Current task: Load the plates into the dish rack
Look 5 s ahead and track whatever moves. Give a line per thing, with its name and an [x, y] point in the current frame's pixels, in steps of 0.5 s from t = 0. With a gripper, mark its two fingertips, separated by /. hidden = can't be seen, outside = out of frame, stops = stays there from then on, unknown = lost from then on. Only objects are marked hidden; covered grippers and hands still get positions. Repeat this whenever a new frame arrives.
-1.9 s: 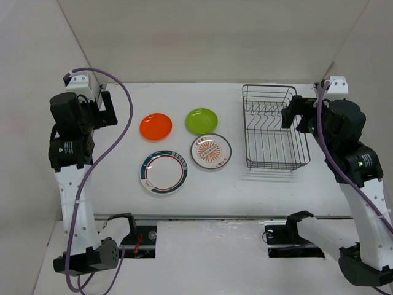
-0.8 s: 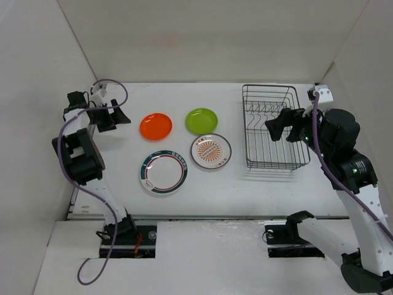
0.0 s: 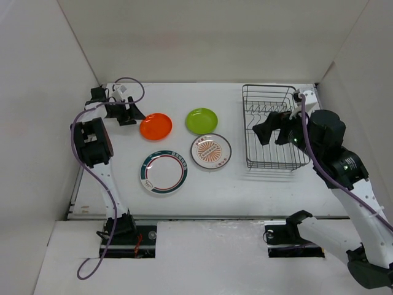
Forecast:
orange plate: [156, 127] [156, 127] [157, 128] [156, 112] [161, 117] [167, 125] [186, 110] [258, 94] [268, 103] [263, 106] [256, 112]
robot's left gripper: [137, 122]/[145, 118] [142, 125]/[146, 124] [145, 127]/[145, 127] [141, 109]/[141, 109] [147, 111]/[147, 111] [155, 116]/[155, 116] [146, 113]/[158, 117] [130, 113]/[148, 115] stops
robot's right gripper: [254, 126]/[275, 121] [249, 127]/[270, 121] [244, 127]/[265, 121] [223, 127]/[240, 121] [194, 111]/[208, 104] [175, 125]/[185, 118] [197, 109]/[198, 108] [269, 92]/[271, 93] [276, 102]/[277, 102] [272, 104]/[273, 104] [262, 110]/[267, 110]

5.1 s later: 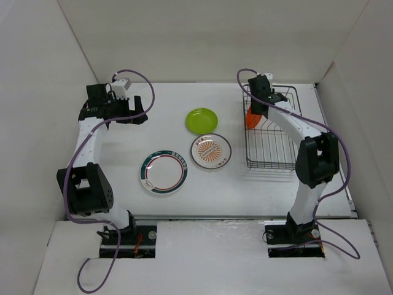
lime green plate: [201, 121] [201, 121] [201, 121] [201, 121] [201, 121] [203, 121] [201, 121] [177, 98] [188, 113] [196, 117] [233, 100]
robot's left gripper: [128, 115]/[147, 117] [134, 117]/[152, 119] [159, 117]/[172, 115] [176, 120]/[185, 117] [185, 121]/[191, 119] [188, 121]/[191, 120] [188, 120]/[189, 119] [161, 96]/[162, 96] [175, 109]/[175, 109] [176, 109]/[177, 109] [164, 100]/[179, 108]
robot's right gripper: [259, 110]/[269, 110] [256, 98]/[279, 98] [236, 114]/[259, 109] [230, 129]/[252, 124] [228, 131]/[250, 127] [230, 136]/[251, 131] [230, 137]/[251, 132] [218, 136]/[238, 129] [202, 120]/[220, 112] [204, 115]/[205, 114] [252, 94]/[253, 94]

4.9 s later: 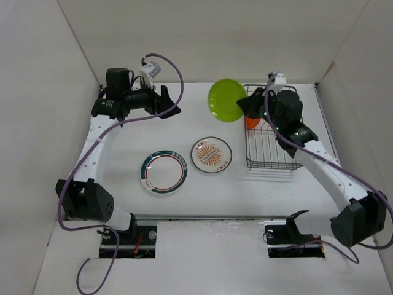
lime green plate: [227, 100] [263, 99] [276, 102] [268, 108] [263, 112] stops
white plate with teal and red rim: [163, 172] [163, 172] [163, 172] [163, 172] [163, 172] [163, 172] [163, 172] [164, 175] [165, 177] [162, 175] [159, 157]
robot's left gripper: [166, 101]/[181, 109] [154, 99]/[173, 105] [154, 100]/[173, 106] [155, 102]/[173, 108] [152, 107]/[171, 113] [133, 145]/[151, 152] [139, 162]/[153, 169] [144, 161]/[150, 164] [147, 166]/[149, 167] [147, 169]/[147, 169] [140, 140]/[141, 141]
robot's right gripper: [239, 100]/[240, 100] [294, 94]/[296, 94] [285, 103]/[286, 103] [276, 106]/[277, 106] [271, 100]/[280, 101] [264, 94]/[281, 94] [226, 114]/[240, 108] [222, 118]/[235, 111] [219, 120]/[231, 113] [216, 121]/[229, 114] [200, 134]/[207, 125]

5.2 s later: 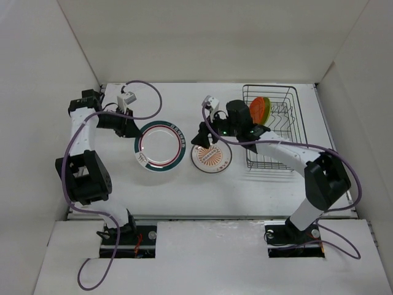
white plate with teal and red rim: [160, 146] [167, 146] [197, 120] [267, 83] [296, 89] [288, 98] [282, 104] [278, 109] stops
robot's left gripper: [142, 134]/[143, 135] [150, 133]/[150, 134] [146, 127]/[155, 133] [138, 121]/[155, 127] [134, 121]/[152, 124] [134, 122]/[152, 125] [138, 123]/[156, 127] [172, 139]/[185, 145] [188, 150]/[199, 155] [192, 150]/[200, 154] [197, 152]/[198, 152]
robot's right gripper: [191, 141]/[198, 131] [178, 140]/[181, 135] [188, 131]/[189, 130] [304, 77]/[305, 77] [307, 96]/[308, 96] [300, 103]/[301, 103] [291, 105]/[295, 106] [290, 98]/[307, 101] [280, 93]/[300, 95] [269, 98]/[288, 99] [263, 106]/[282, 106]

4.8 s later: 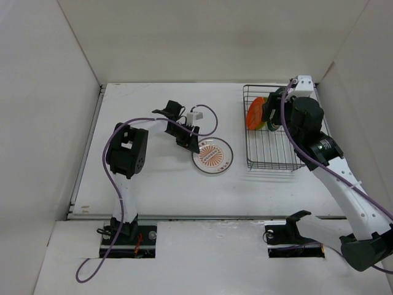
white plate with orange sunburst: [212, 155] [205, 158] [192, 138] [191, 145] [199, 130] [310, 77] [315, 88] [302, 98] [296, 104] [293, 110] [292, 112]
robot's left gripper: [195, 151]/[199, 152] [190, 149]/[190, 149] [176, 124]/[176, 125] [176, 131]/[176, 131] [168, 119]/[180, 128] [155, 114]/[173, 121] [155, 115]/[173, 122] [155, 116]/[173, 122] [155, 116]/[173, 122] [154, 116]/[172, 122] [126, 105]/[149, 107]
robot's right gripper: [264, 104]/[283, 104] [254, 112]/[273, 110] [222, 130]/[233, 121] [204, 139]/[211, 129] [212, 126]/[212, 126] [319, 84]/[320, 84] [324, 96]/[325, 96] [309, 103]/[310, 103] [306, 107]/[306, 107] [295, 104]/[311, 105] [294, 79]/[321, 81]

